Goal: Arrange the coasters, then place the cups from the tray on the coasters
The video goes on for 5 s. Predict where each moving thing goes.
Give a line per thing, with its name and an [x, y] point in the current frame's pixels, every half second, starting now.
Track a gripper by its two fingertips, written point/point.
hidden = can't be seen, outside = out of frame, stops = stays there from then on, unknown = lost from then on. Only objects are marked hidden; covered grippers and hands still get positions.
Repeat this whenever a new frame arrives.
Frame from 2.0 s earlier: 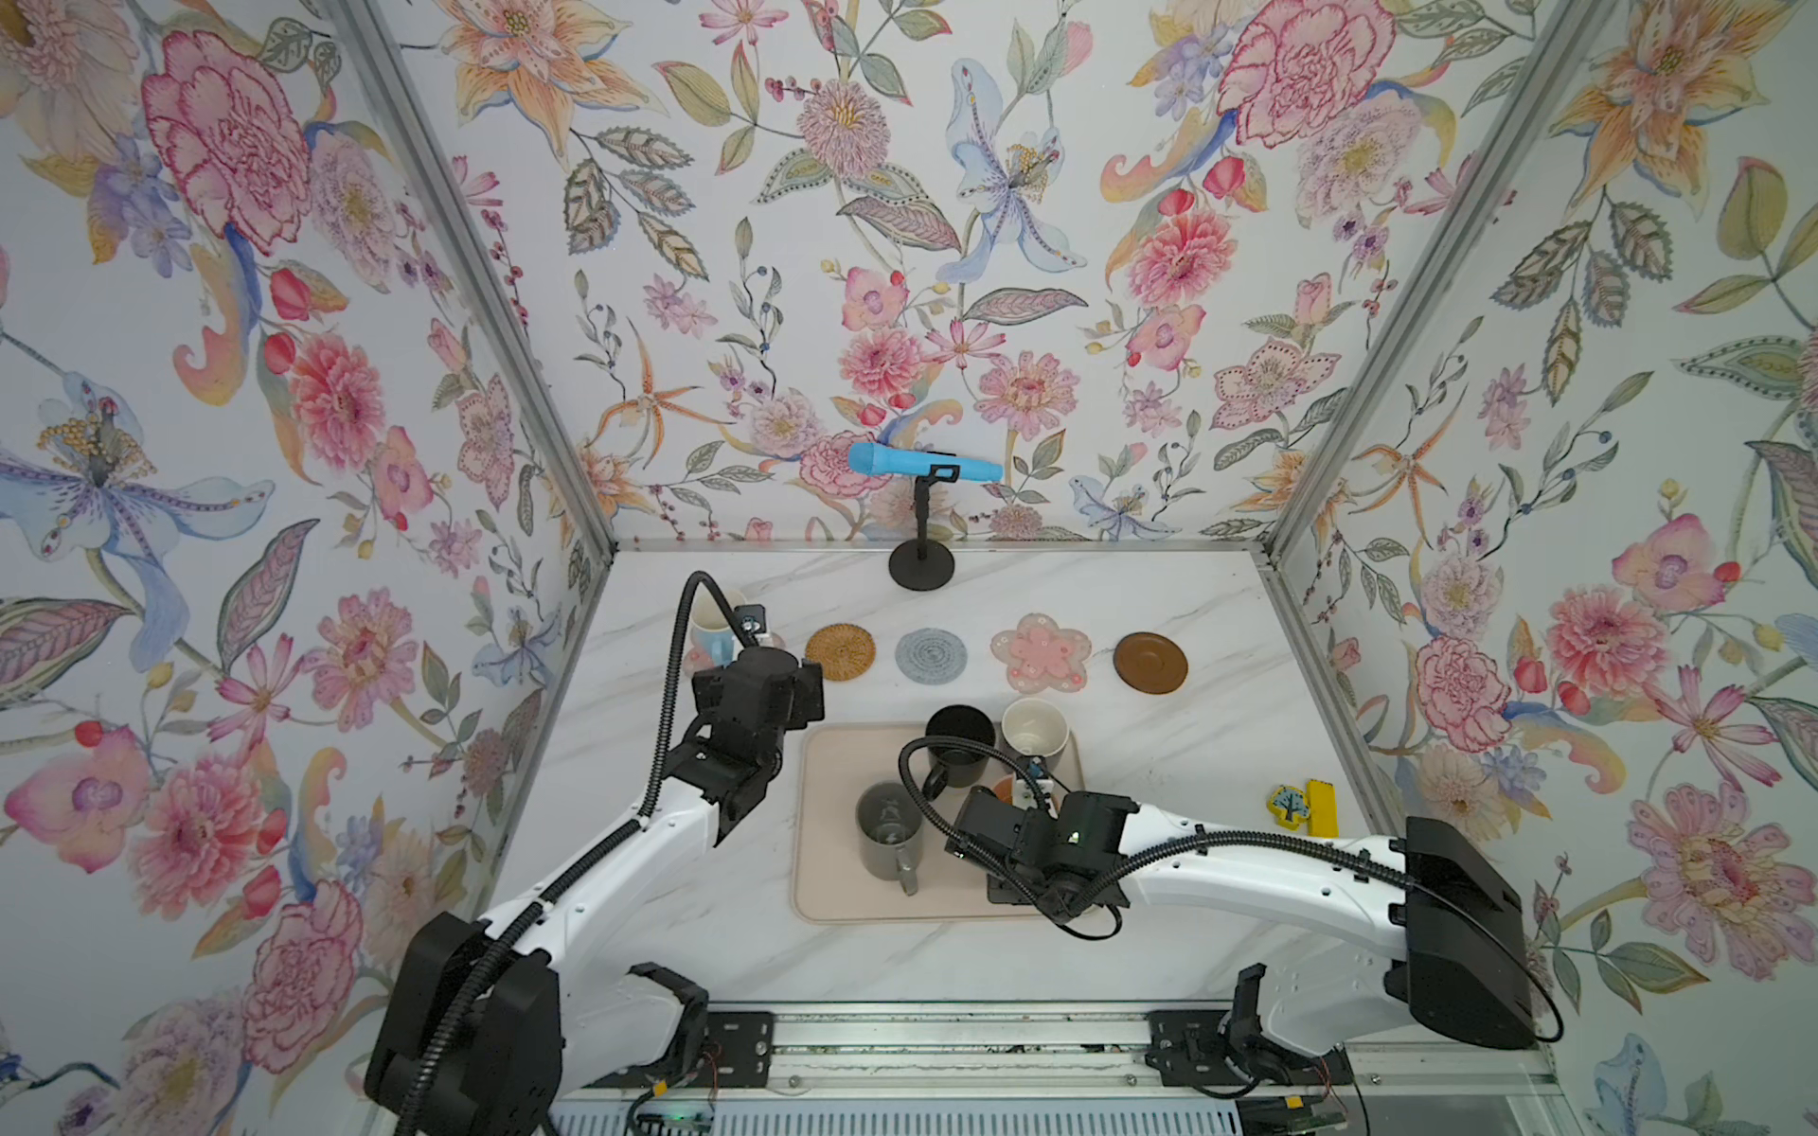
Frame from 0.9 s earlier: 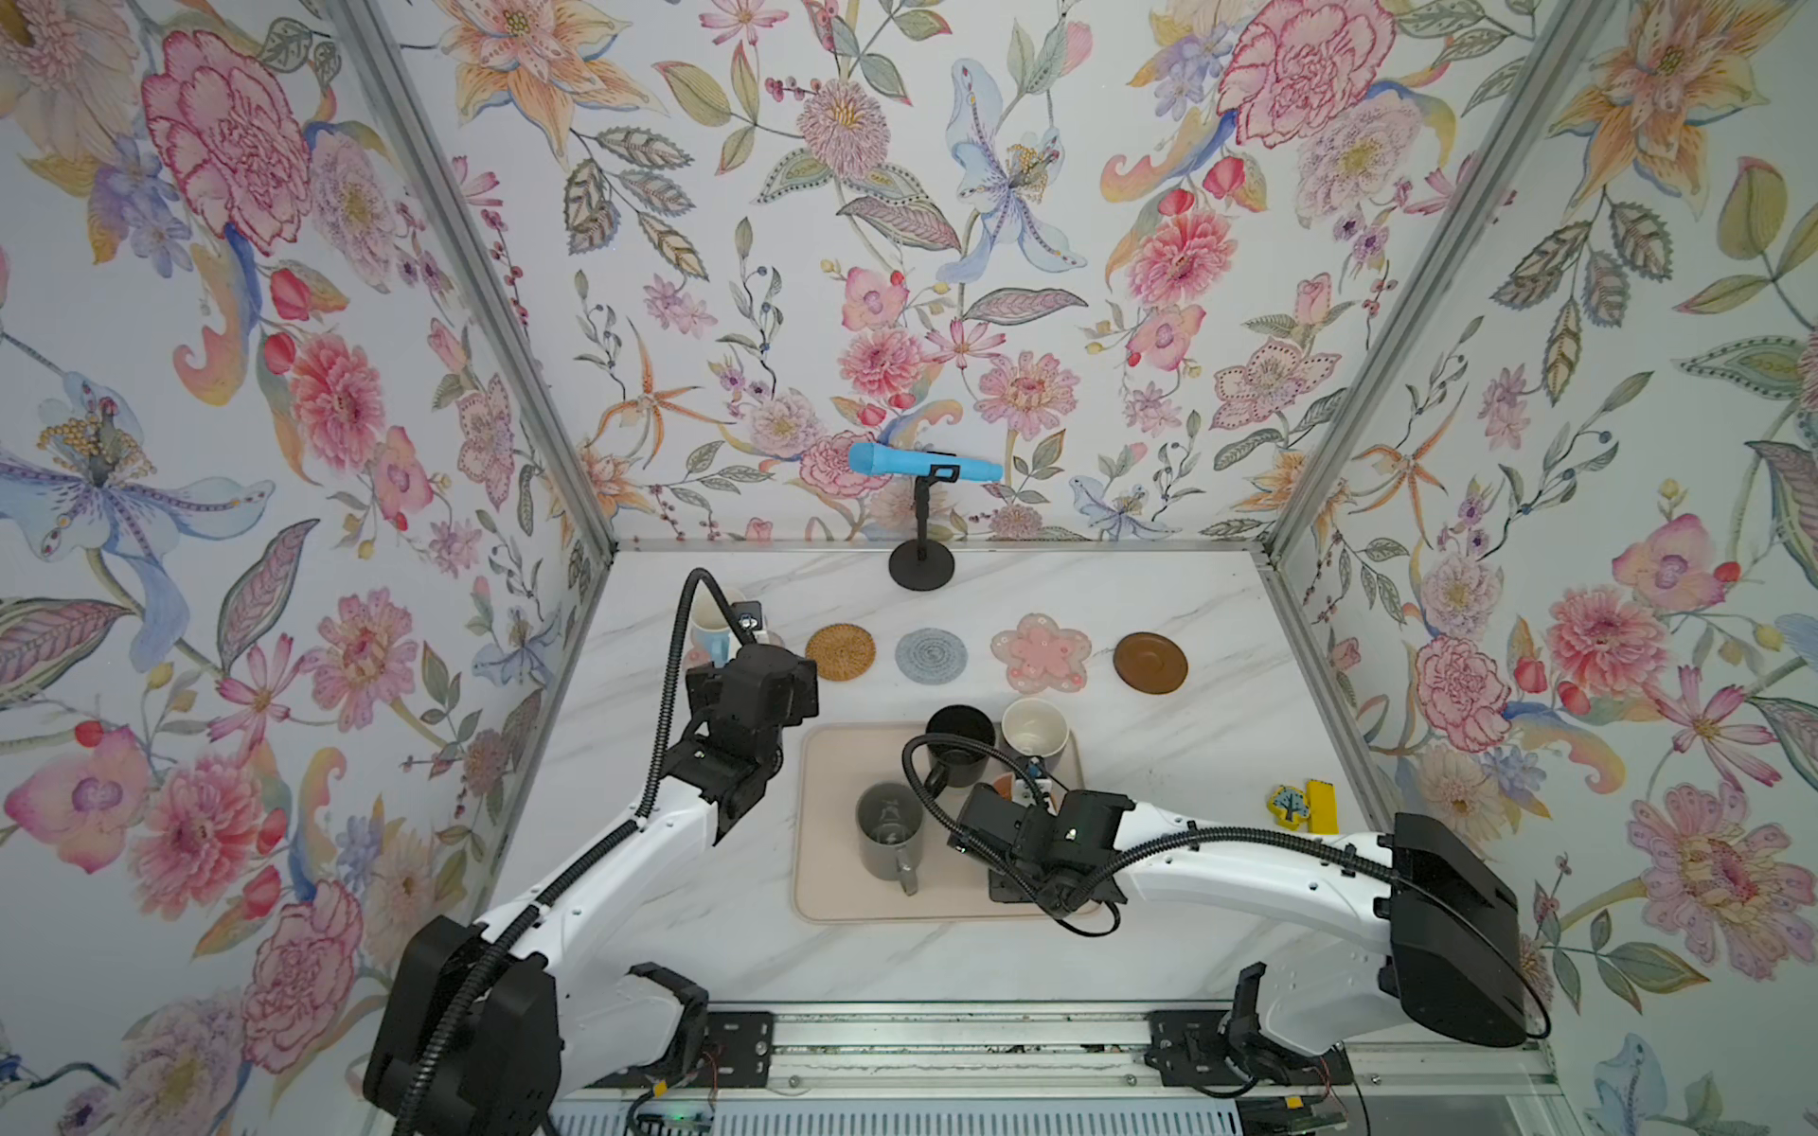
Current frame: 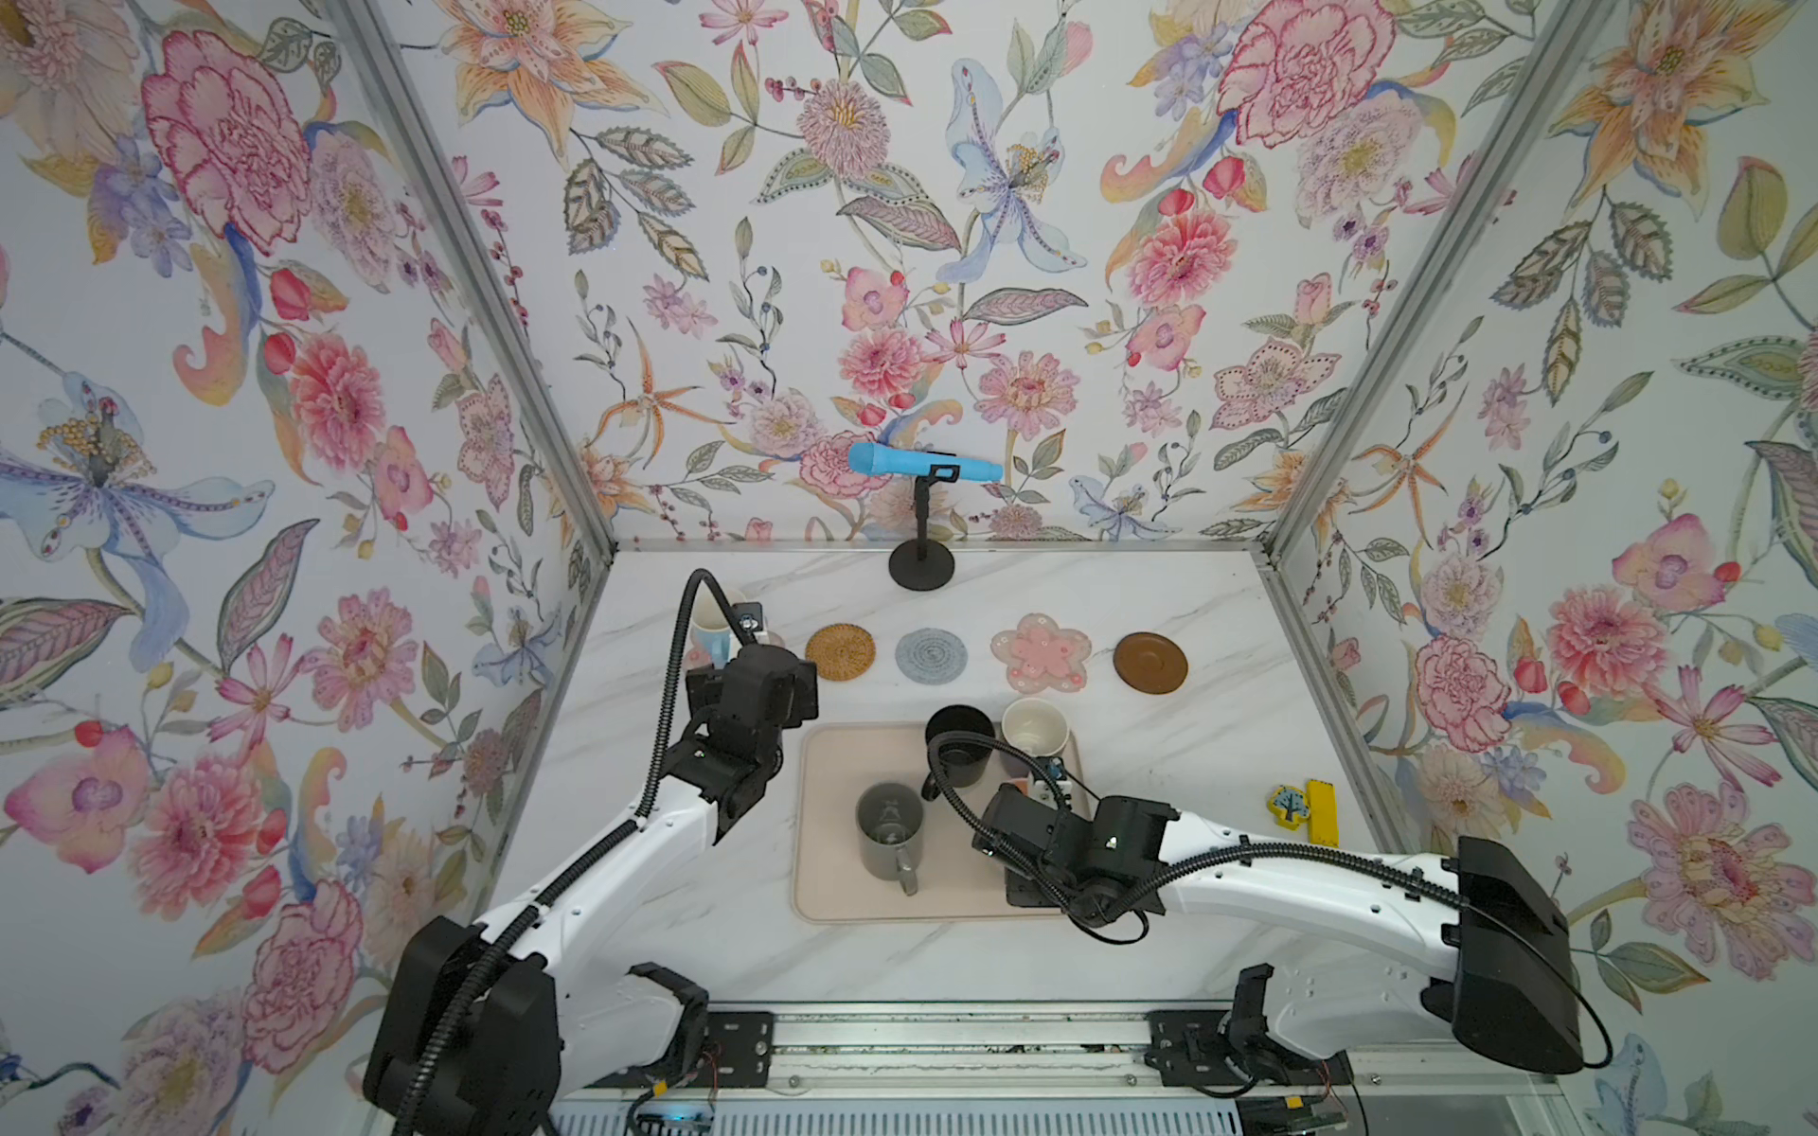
orange mug: [1034, 809] [1043, 808] [1052, 807] [1066, 791] [1099, 771] [1142, 743] [1173, 708] [1183, 679] [1176, 661] [1165, 645] [1158, 636]
left gripper: [724, 682]/[787, 687] [724, 682]/[787, 687] [724, 682]/[787, 687] [726, 682]/[787, 687] [732, 678]/[792, 684] [742, 670]/[802, 675] [756, 661]/[813, 666] [770, 645]/[824, 651] [777, 639]/[831, 645] stops
right gripper: [1028, 843]/[1042, 835] [1039, 842]/[1053, 834] [1049, 841]/[1063, 832] [1066, 827]/[1081, 819] [1100, 806]/[1115, 798] [1142, 775]/[1156, 768] [1180, 740]/[1194, 736] [1192, 706]/[1206, 703] [1185, 687]/[1200, 684] [1176, 673]/[1190, 670] [1170, 665]/[1185, 662]

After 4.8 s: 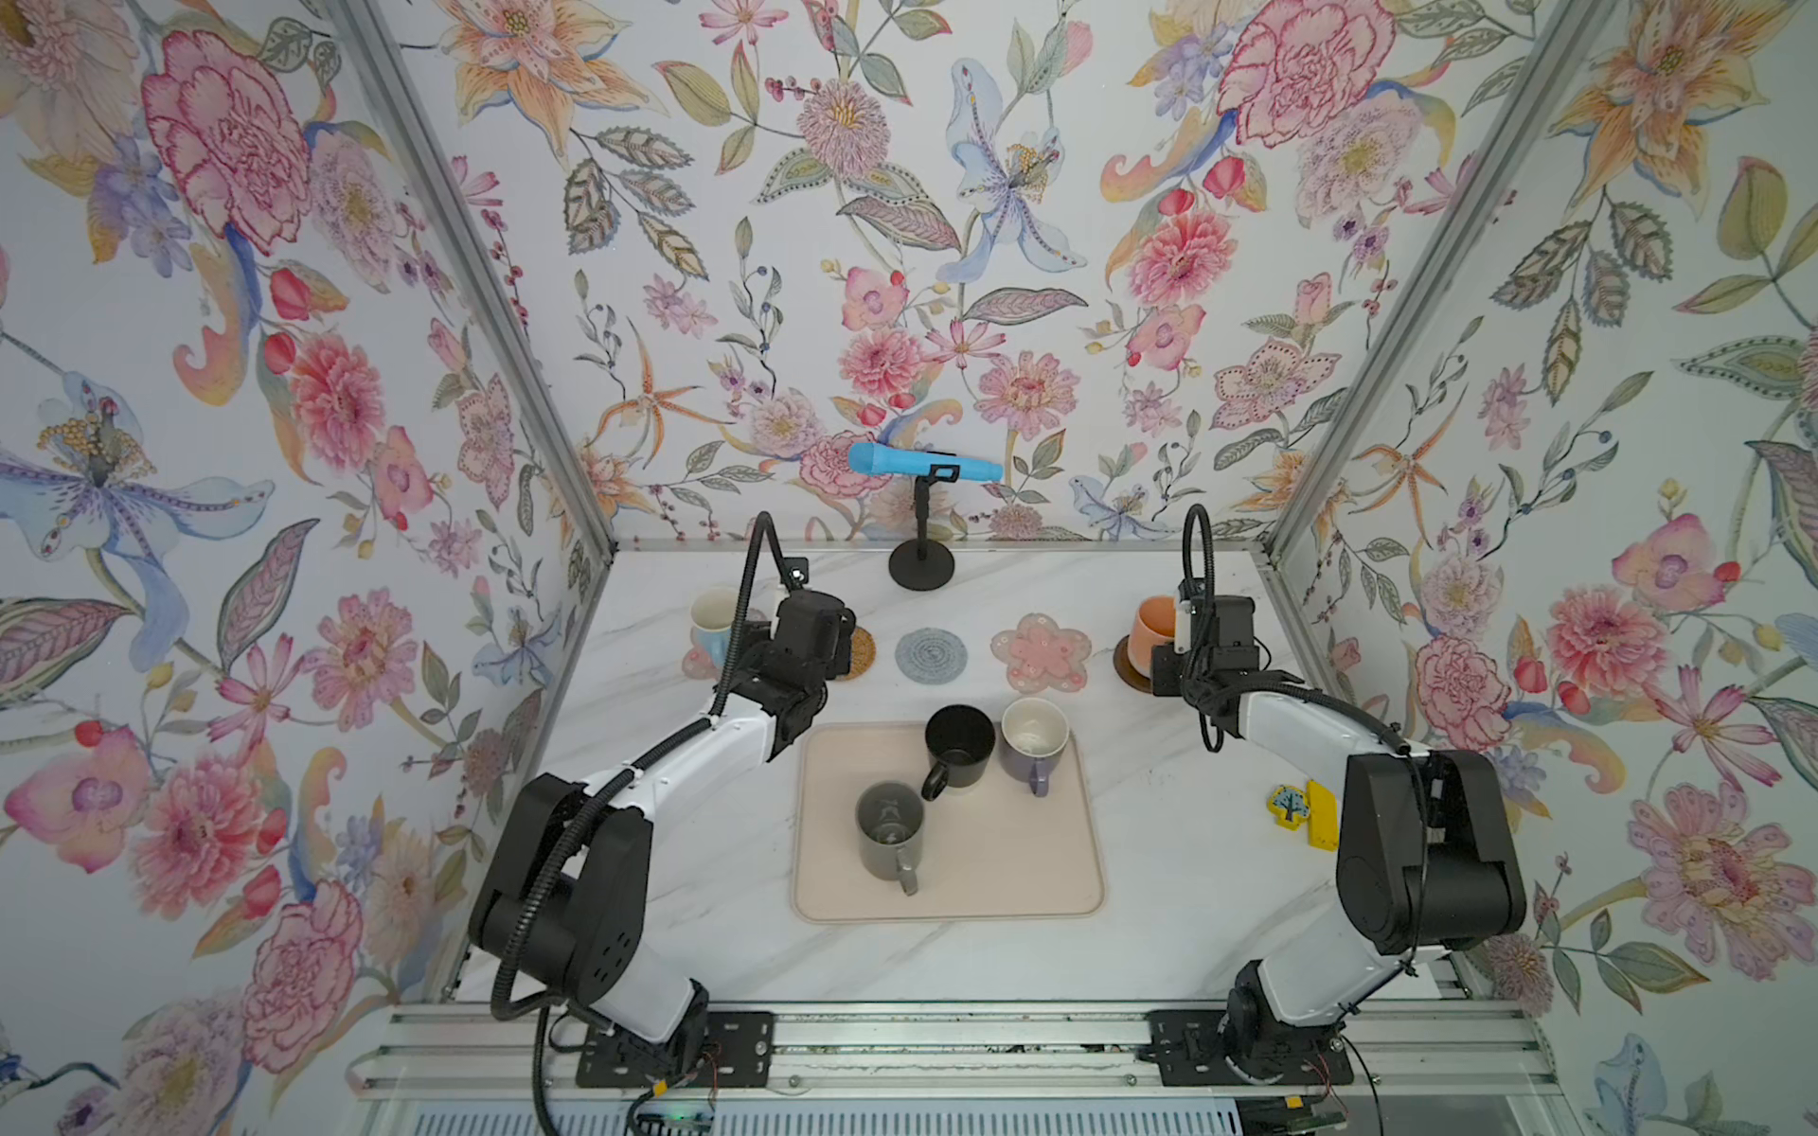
left gripper: [787, 633]/[841, 639] [789, 633]/[843, 639] [792, 633]/[846, 639] [795, 633]/[849, 639] [798, 633]/[852, 639] [798, 633]/[852, 639] [798, 633]/[852, 639] [798, 633]/[852, 639] [792, 633]/[846, 639] [773, 642]/[827, 648] [741, 656]/[801, 662]

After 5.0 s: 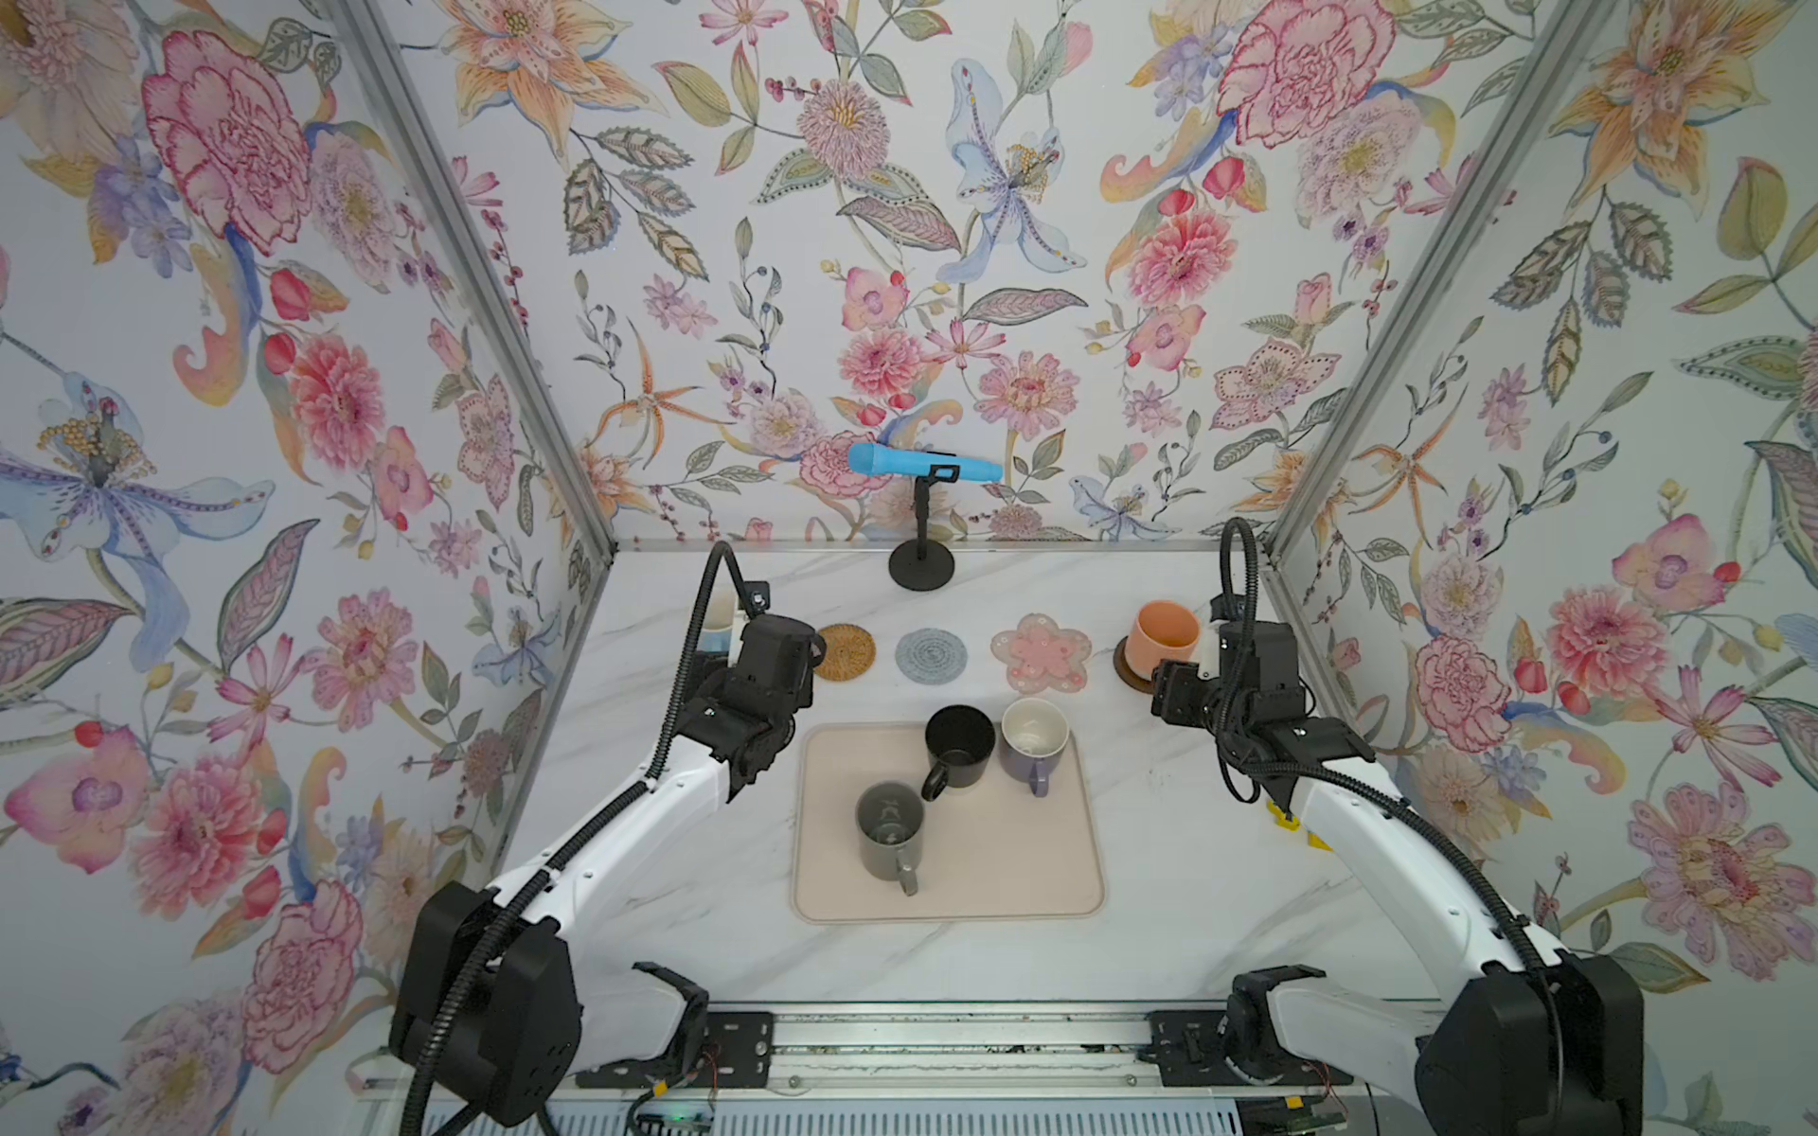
left gripper: [741, 656]/[801, 662] [722, 670]/[784, 679] [769, 681]/[827, 692] [816, 692]/[869, 705] [858, 710]/[905, 726] [896, 735]/[937, 754] [912, 747]/[952, 767] [917, 756]/[952, 775] [922, 762]/[951, 778] stops
right gripper: [1156, 690]/[1196, 684] [1139, 710]/[1179, 701] [1128, 715]/[1165, 704] [1118, 719]/[1150, 706] [1114, 721]/[1145, 707] [1114, 721]/[1145, 707] [1116, 730]/[1148, 716] [1125, 738]/[1157, 724] stops

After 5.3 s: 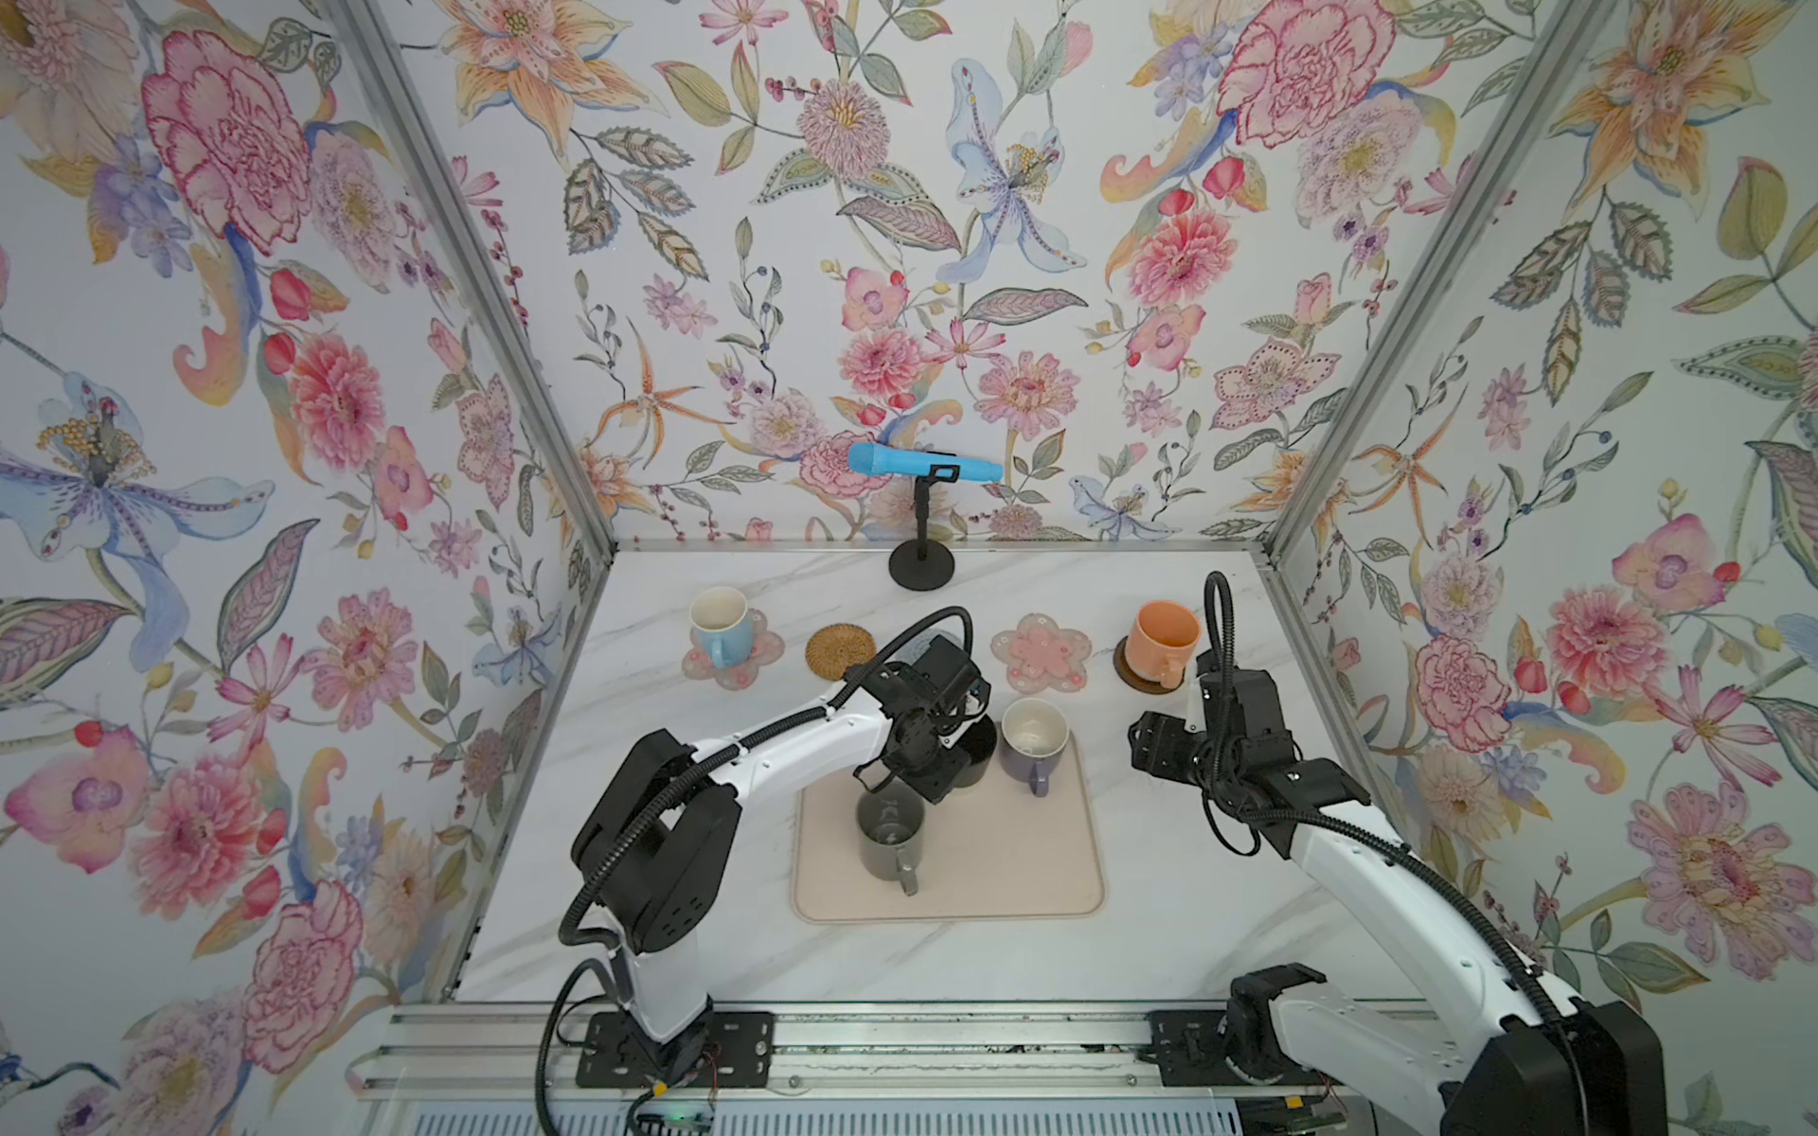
black mug: [960, 747] [963, 743] [966, 739] [969, 736] [953, 716] [929, 688] [914, 673] [918, 643] [931, 606] stops
left gripper: [935, 770]/[946, 778] [937, 766]/[948, 774] [938, 762]/[950, 771] [940, 758]/[952, 767] [924, 740]/[936, 749] [902, 715]/[914, 723] [889, 700]/[901, 709] [900, 670]/[911, 678] [919, 635]/[931, 640] stops

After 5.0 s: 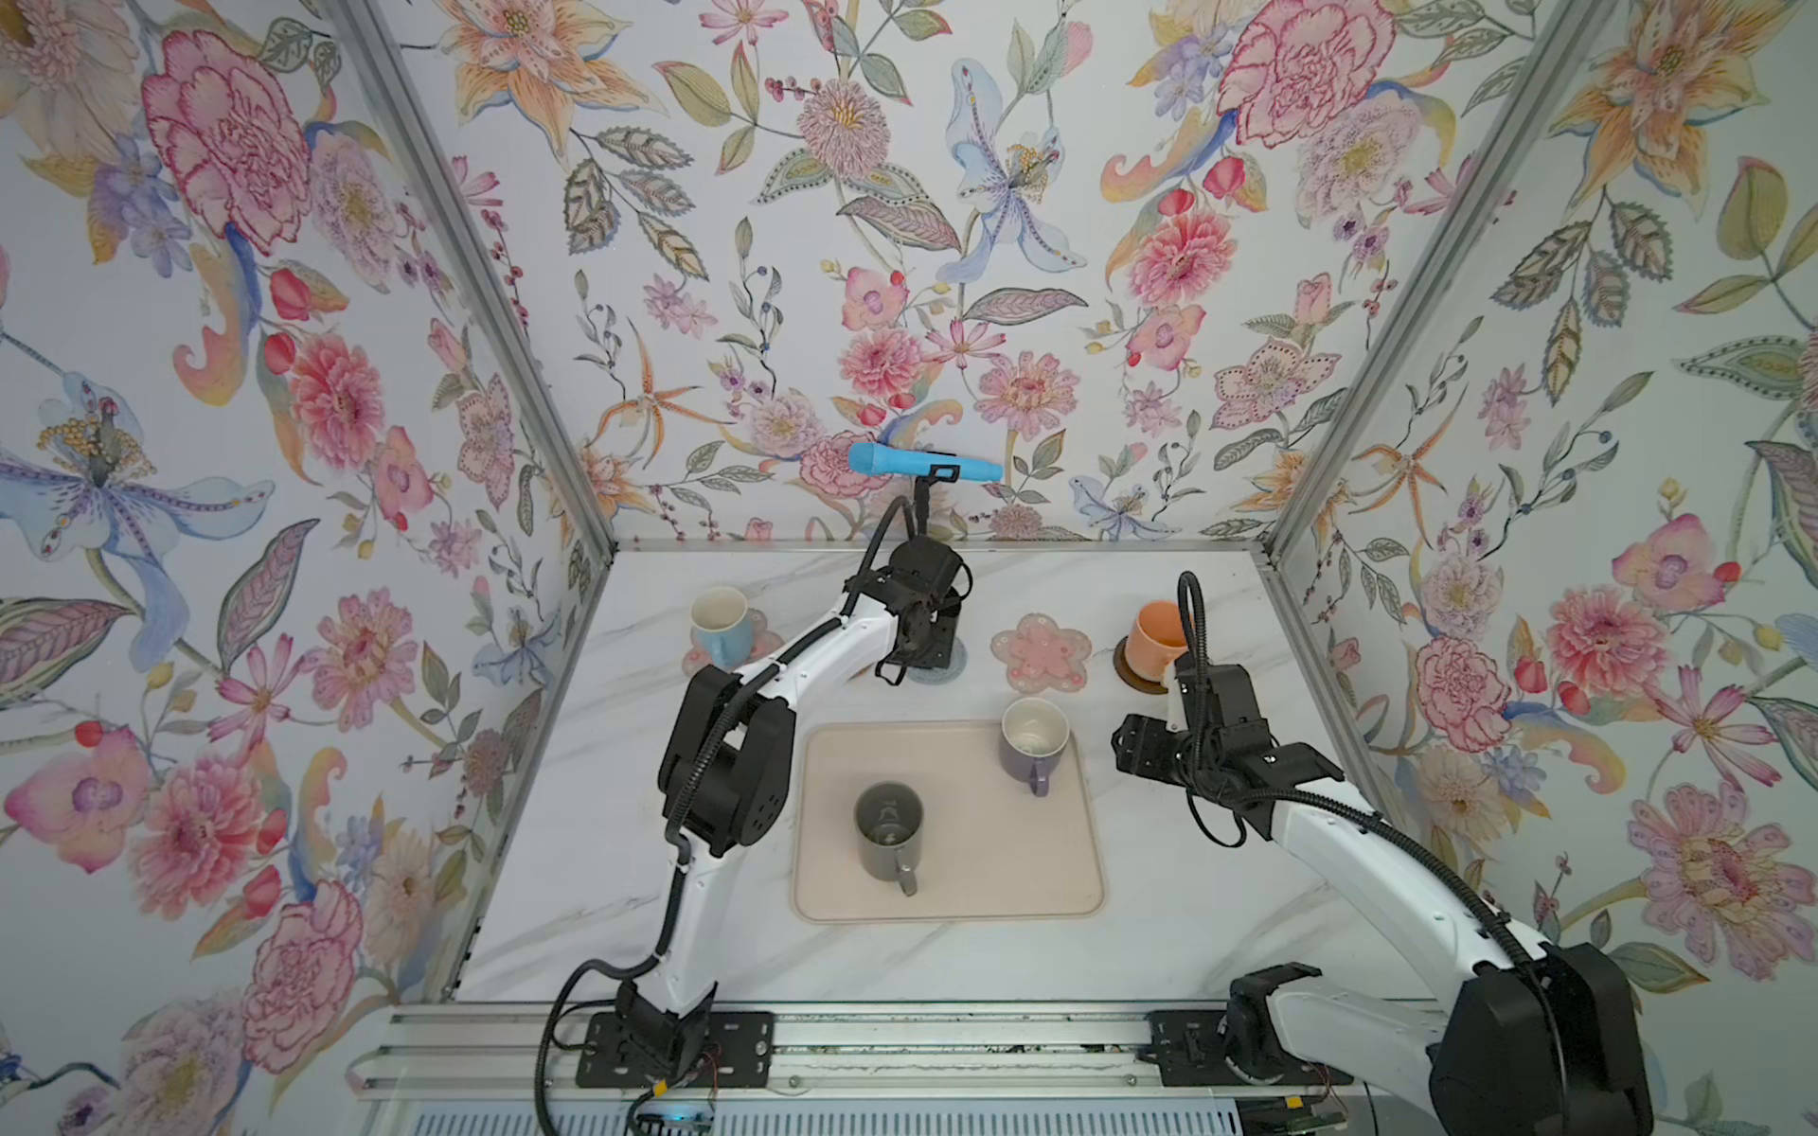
left gripper: [923, 633]/[935, 636] [920, 642]/[932, 645] [920, 645]/[932, 648] [920, 648]/[932, 650] [919, 648]/[934, 650] [912, 647]/[943, 650] [896, 647]/[940, 653] [859, 657]/[906, 665] [822, 666]/[871, 676] [787, 678]/[838, 689] [763, 695]/[819, 707]
right gripper: [1116, 744]/[1148, 730] [1116, 747]/[1148, 733] [1116, 750]/[1148, 736] [1117, 753]/[1148, 738] [1119, 753]/[1150, 738] [1119, 753]/[1150, 738] [1114, 752]/[1146, 737] [1096, 748]/[1128, 731] [1078, 744]/[1110, 726] stops

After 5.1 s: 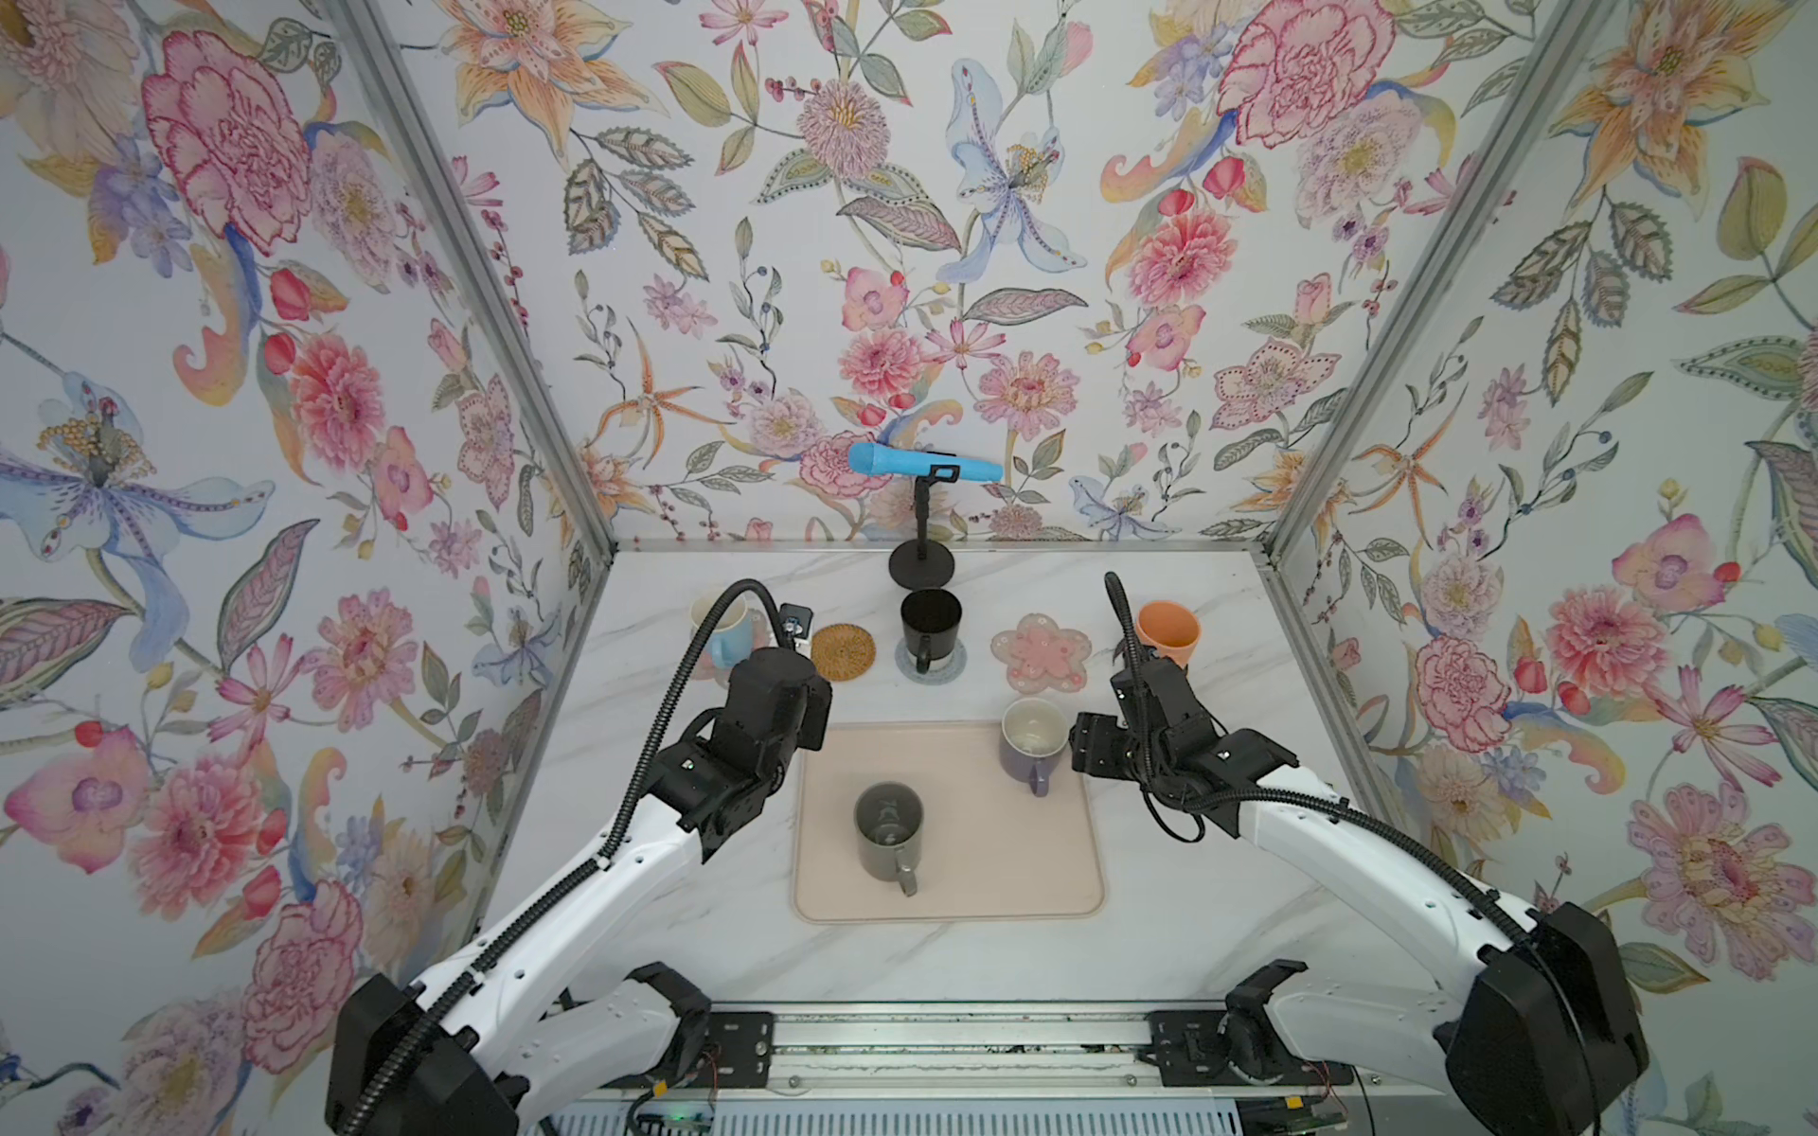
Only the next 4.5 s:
left gripper: [758, 699]/[815, 710] [741, 693]/[801, 704] [729, 695]/[789, 704] [721, 698]/[781, 706] [716, 699]/[776, 708] stops
right gripper: [1071, 750]/[1102, 730] [1068, 767]/[1099, 747] [1050, 775]/[1081, 755] [1034, 780]/[1067, 760] [1026, 781]/[1059, 762] [1026, 781]/[1055, 765] [1028, 779]/[1050, 769] stops

